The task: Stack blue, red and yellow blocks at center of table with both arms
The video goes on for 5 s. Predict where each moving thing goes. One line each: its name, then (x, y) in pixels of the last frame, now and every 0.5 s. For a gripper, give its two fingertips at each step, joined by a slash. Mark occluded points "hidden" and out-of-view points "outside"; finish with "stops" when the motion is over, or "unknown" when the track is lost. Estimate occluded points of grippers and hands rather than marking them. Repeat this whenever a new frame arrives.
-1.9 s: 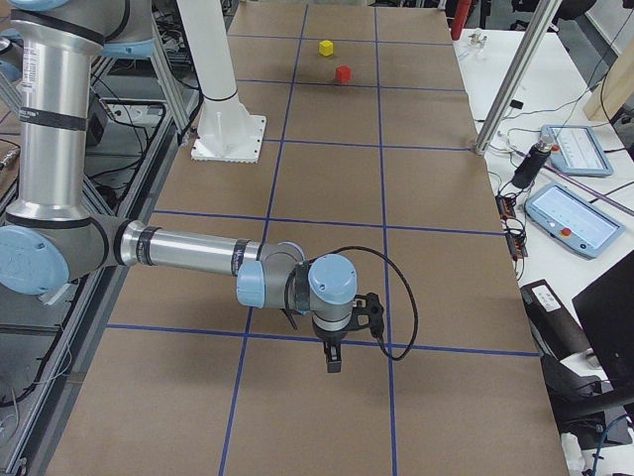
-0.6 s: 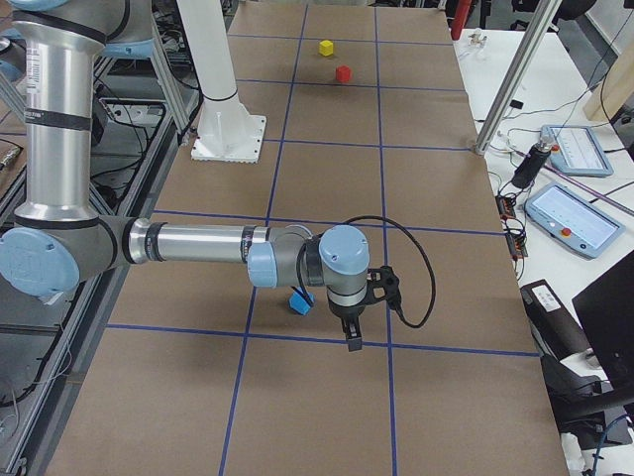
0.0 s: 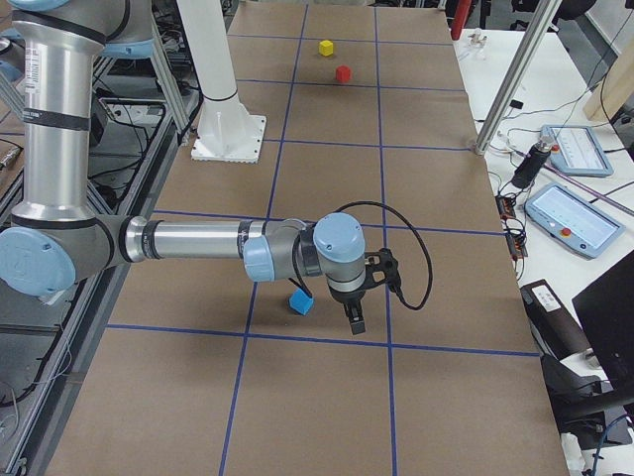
blue block: (301, 302) (301, 302) (301, 302) (301, 302) (302, 302) (307, 292) (313, 280) (321, 264) (345, 218) (365, 175) (364, 149)
robot's right gripper: (347, 291)/(356, 326) (331, 280)/(332, 313) (328, 276)/(322, 305) (319, 285)/(307, 312) (315, 288)/(301, 312) (312, 288)/(298, 311) (308, 292)/(301, 306) (327, 259)/(323, 272) (353, 214)/(354, 225) (367, 168)/(368, 178) (368, 139)/(367, 147)

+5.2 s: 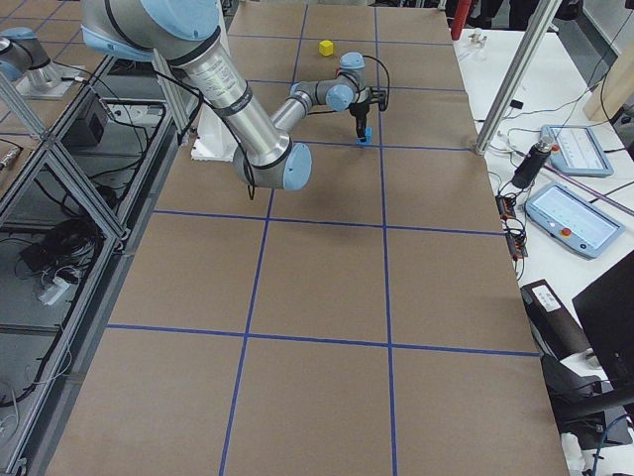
robot's left gripper: outside outside outside outside (384, 8)/(374, 16) (371, 33)/(359, 38) (359, 54)/(346, 59) (352, 67)/(338, 73) (349, 73)/(336, 79) (347, 78)/(338, 82) (351, 78)/(343, 81)
robot's right gripper: (364, 134)/(363, 143) (358, 137)/(358, 145) (359, 134)/(358, 147) (377, 122)/(376, 138) (408, 141)/(411, 161) (417, 202)/(427, 226) (391, 272)/(406, 303) (373, 298)/(387, 331) (369, 302)/(382, 336) (368, 303)/(380, 337) (360, 316)/(370, 352)

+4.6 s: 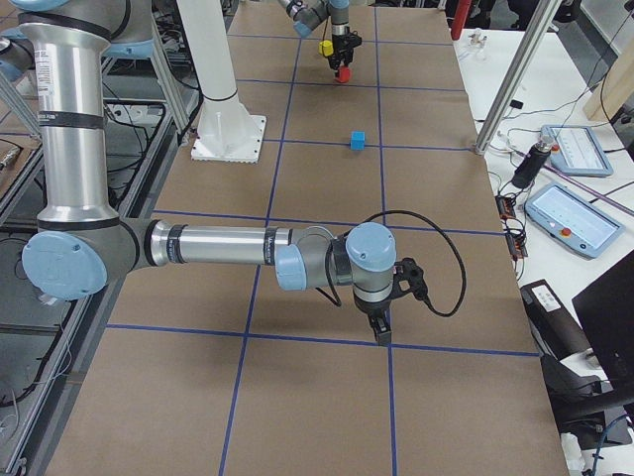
red block: (343, 74) (351, 77) (359, 82) (357, 106) (357, 118) (358, 123) (360, 127) stops
robot's left gripper: (347, 78)/(338, 82) (352, 78)/(344, 82) (360, 86)/(355, 91) (356, 109)/(353, 116) (358, 123)/(357, 131) (360, 127)/(359, 135) stops
robot's right gripper: (367, 304)/(380, 338) (358, 319)/(367, 355) (341, 337)/(347, 374) stops

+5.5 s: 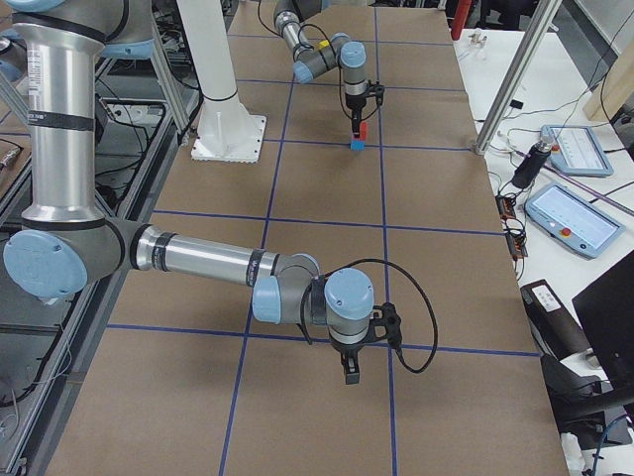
robot's left gripper: (359, 128)/(357, 141) (360, 125)/(358, 138) (366, 99)/(360, 111) (366, 61)/(356, 72) (352, 44)/(341, 52) (341, 44)/(331, 51) (335, 43)/(326, 49) (335, 44)/(326, 51) (333, 48)/(324, 55) (334, 52)/(324, 59) (333, 56)/(327, 60)

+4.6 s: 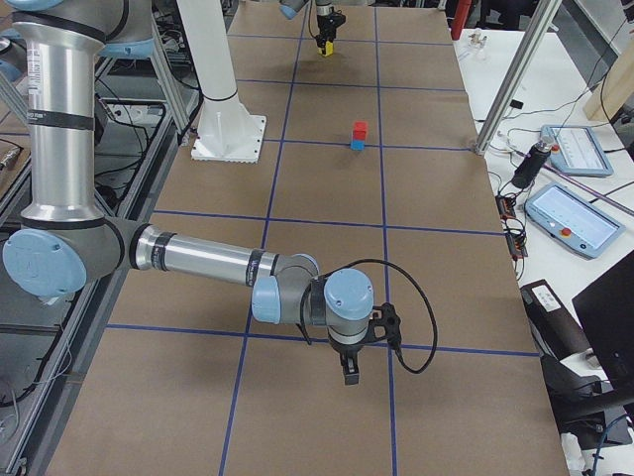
yellow block: (326, 48) (337, 52) (347, 56) (353, 76) (357, 101) (360, 118) stops
robot's left gripper: (333, 53)/(325, 59) (334, 56)/(328, 60) (352, 61)/(347, 66) (358, 83)/(356, 90) (363, 111)/(361, 118) (365, 124)/(364, 132) stops

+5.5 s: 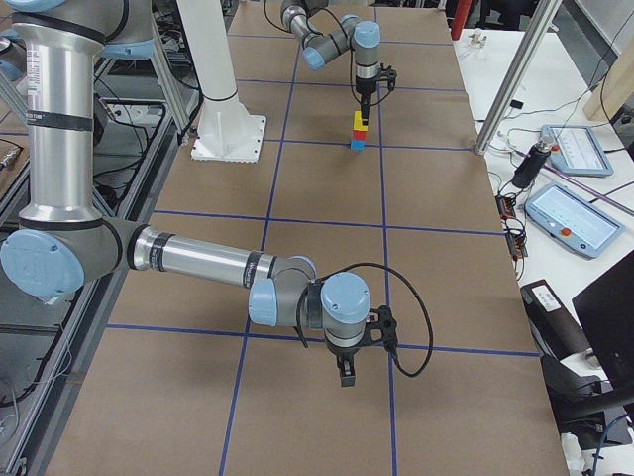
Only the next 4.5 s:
robot's left gripper: (367, 114)/(365, 128) (372, 78)/(366, 90) (383, 30)/(374, 39) (370, 3)/(361, 11) outside/(352, 0) outside stops

